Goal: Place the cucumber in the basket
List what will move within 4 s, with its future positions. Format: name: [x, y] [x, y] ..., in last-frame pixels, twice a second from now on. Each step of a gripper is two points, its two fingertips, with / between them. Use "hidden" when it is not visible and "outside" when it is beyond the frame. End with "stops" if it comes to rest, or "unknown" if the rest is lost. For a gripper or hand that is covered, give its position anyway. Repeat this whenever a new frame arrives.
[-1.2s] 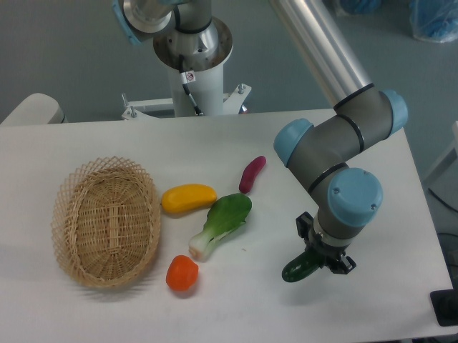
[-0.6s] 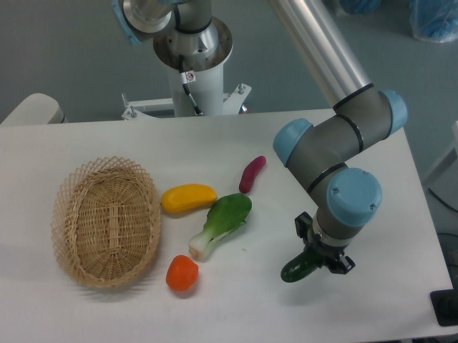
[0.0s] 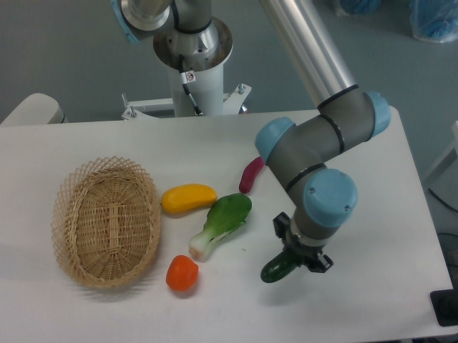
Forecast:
dark green cucumber: [296, 257] [254, 250] [195, 232] [141, 219] [112, 220] stops
gripper: [296, 259]/[291, 253] [256, 253]/[251, 247] [192, 236]/[187, 230] [144, 220]/[139, 214] [117, 222]/[110, 217] [122, 232]/[93, 209] [132, 239]/[101, 216] [188, 251]/[157, 226] [263, 251]/[232, 224]

